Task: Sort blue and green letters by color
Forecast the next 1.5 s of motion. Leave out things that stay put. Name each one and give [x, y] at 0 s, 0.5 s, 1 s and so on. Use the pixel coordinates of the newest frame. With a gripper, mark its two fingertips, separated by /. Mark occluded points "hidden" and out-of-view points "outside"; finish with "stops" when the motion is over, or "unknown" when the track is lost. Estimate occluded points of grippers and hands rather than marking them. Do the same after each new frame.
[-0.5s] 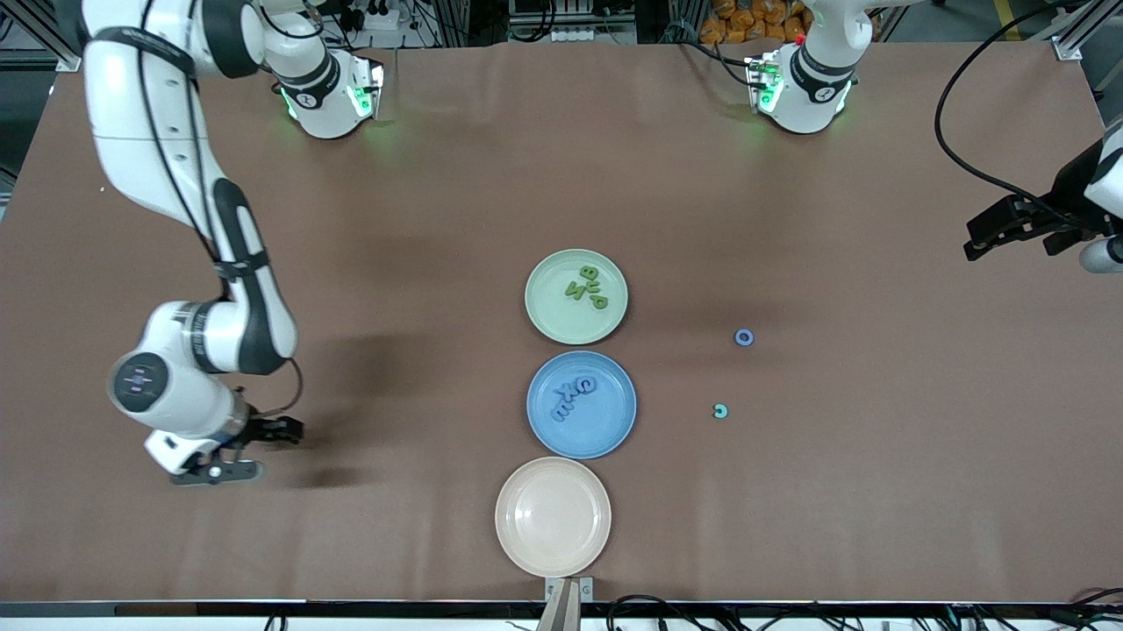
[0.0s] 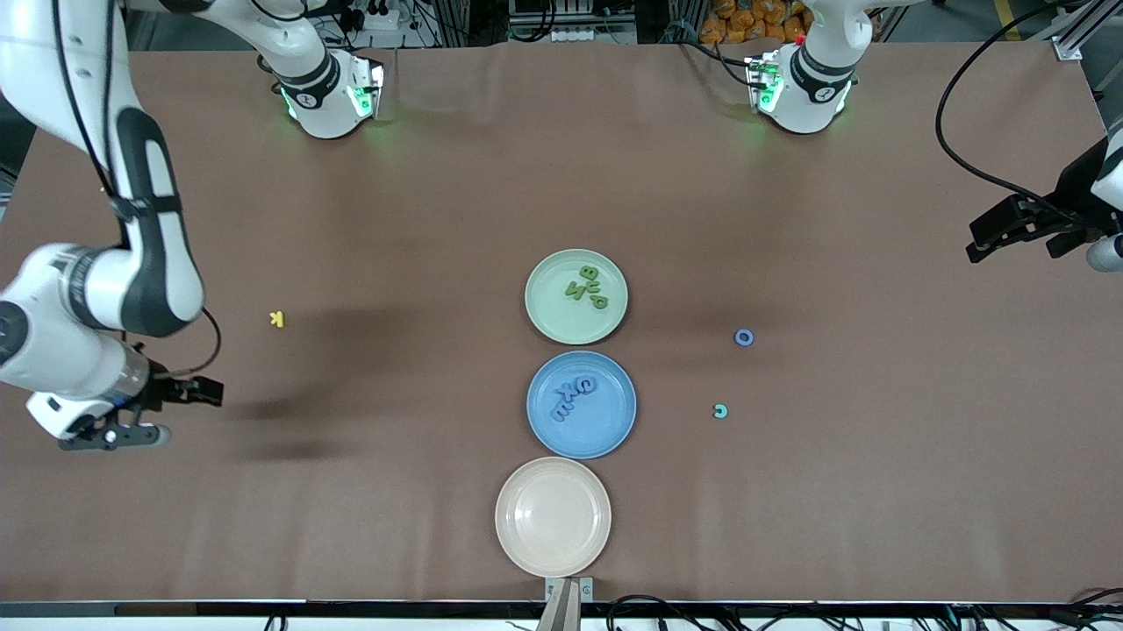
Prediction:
robot's right gripper: [163, 407]/[218, 403] [106, 347]/[165, 349] [91, 288]/[157, 301] [34, 246]/[108, 261]

